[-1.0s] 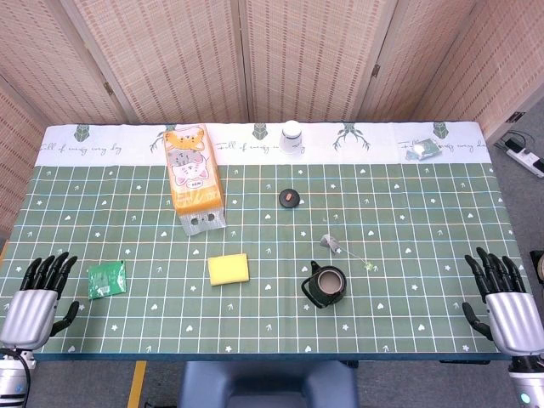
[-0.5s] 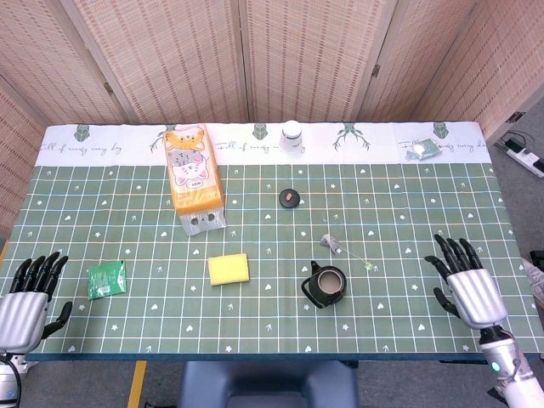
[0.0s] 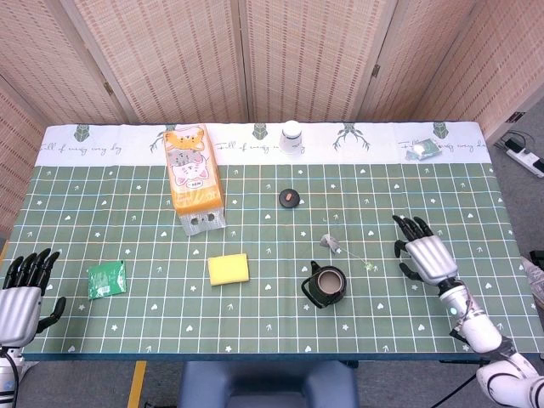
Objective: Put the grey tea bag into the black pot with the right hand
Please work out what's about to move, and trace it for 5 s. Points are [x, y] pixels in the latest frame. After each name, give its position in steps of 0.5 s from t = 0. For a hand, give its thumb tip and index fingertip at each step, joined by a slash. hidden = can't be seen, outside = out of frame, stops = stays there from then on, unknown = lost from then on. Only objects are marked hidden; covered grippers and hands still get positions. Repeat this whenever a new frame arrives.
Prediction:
grey tea bag: [330, 243] [330, 243] [330, 243] [330, 243] [330, 243] [330, 243] [330, 243] [330, 243] [335, 254] [328, 262] [306, 254]
left robot hand: [63, 299]/[58, 253] [60, 297]/[54, 252] [59, 297]/[54, 252] [57, 296]/[52, 251] [58, 296]/[52, 251] [57, 296]/[52, 251] [57, 297]/[51, 251] [58, 297]/[53, 252] [58, 298]/[53, 253] [55, 299]/[48, 253] [51, 298]/[43, 252]
right robot hand: [401, 264]/[398, 256] [374, 266]/[369, 257] [372, 267]/[367, 259] [370, 268]/[365, 261] [370, 269]/[368, 263] [370, 268]/[369, 264] [368, 265]/[368, 262] [363, 256]/[363, 252] [353, 243]/[353, 239] [339, 239]/[339, 234] [330, 241]/[329, 236]

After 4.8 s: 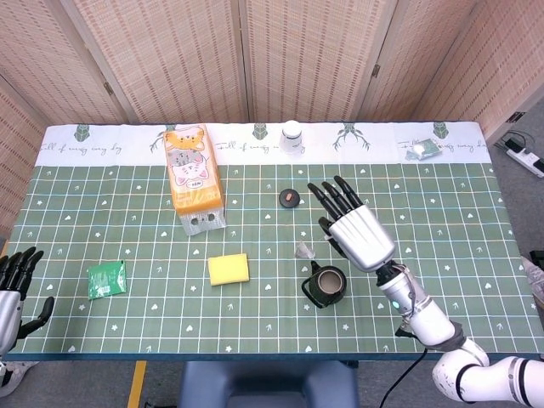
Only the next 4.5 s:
grey tea bag: [304, 251] [308, 260] [313, 266] [321, 265] [324, 274] [332, 282] stops
left robot hand: [51, 298]/[42, 252] [51, 298]/[43, 252] [51, 299]/[44, 253] [53, 299]/[46, 254] [54, 300]/[48, 254] [55, 300]/[49, 254] [54, 299]/[48, 254] [56, 299]/[50, 254] [58, 299]/[54, 255] [59, 299]/[55, 254]
right robot hand: [330, 239]/[329, 235] [329, 244]/[328, 239] [329, 250]/[328, 245] [331, 260]/[329, 254] [338, 268]/[336, 263] [344, 270]/[343, 265] [347, 272]/[345, 267] [357, 278]/[355, 273] [376, 287]/[367, 270] [384, 294]/[364, 259]

